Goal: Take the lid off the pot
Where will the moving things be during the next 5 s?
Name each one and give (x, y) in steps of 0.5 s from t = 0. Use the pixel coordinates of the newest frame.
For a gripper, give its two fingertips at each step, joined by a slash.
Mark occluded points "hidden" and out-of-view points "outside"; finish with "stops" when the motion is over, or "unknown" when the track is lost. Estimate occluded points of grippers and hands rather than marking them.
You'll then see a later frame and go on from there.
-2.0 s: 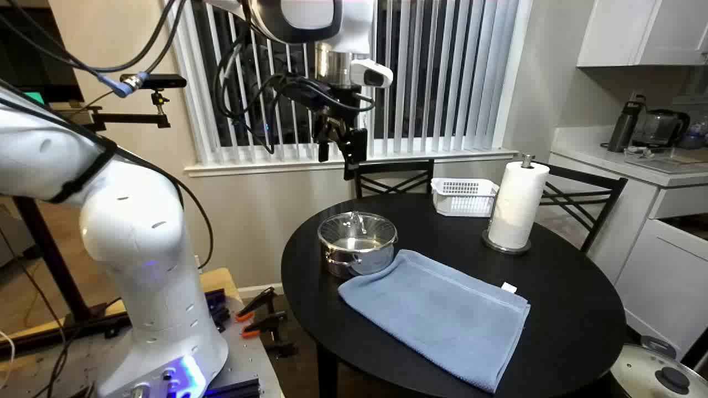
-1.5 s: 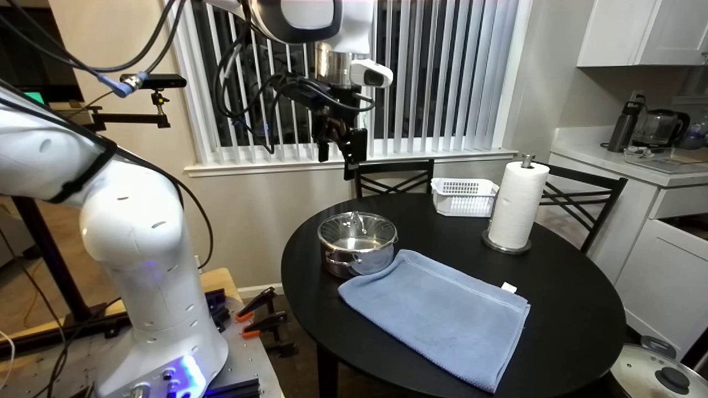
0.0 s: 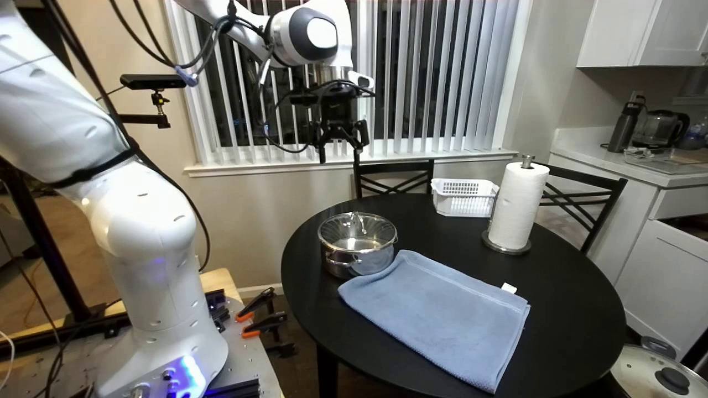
gripper: (356, 164)/(325, 163) (381, 184)/(350, 184) (383, 180)/(352, 182) (383, 181)/(351, 184) (375, 179)/(346, 183) (379, 192)/(353, 197) (369, 203)/(347, 207) (370, 209)/(347, 213) (377, 218)/(350, 222) (370, 215)/(344, 218) (363, 218)/(339, 218)

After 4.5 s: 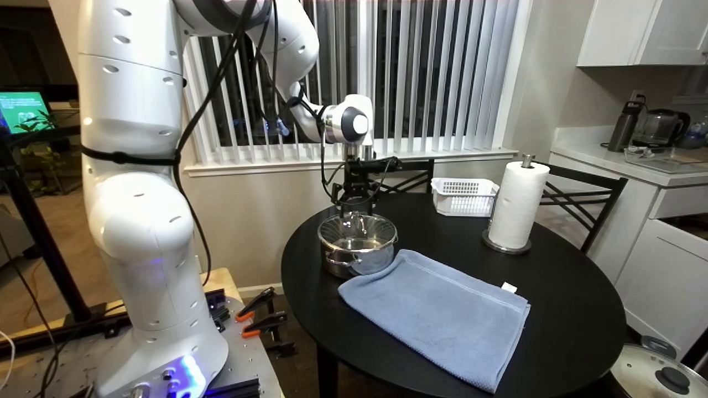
glass pot lid: (357, 230) (355, 231) (352, 231) (350, 232) (351, 230) (364, 220) (398, 225) (426, 238) (427, 259) (428, 280) (429, 293)
gripper: (369, 215)/(343, 217) (363, 218)/(339, 219) (357, 220)/(345, 221) (353, 221)/(348, 221) (354, 219)/(349, 219) (363, 204)/(358, 205) (402, 210)/(396, 210) (425, 225)/(418, 224) (426, 259)/(419, 257) (434, 276)/(427, 274) (430, 277)/(424, 274)

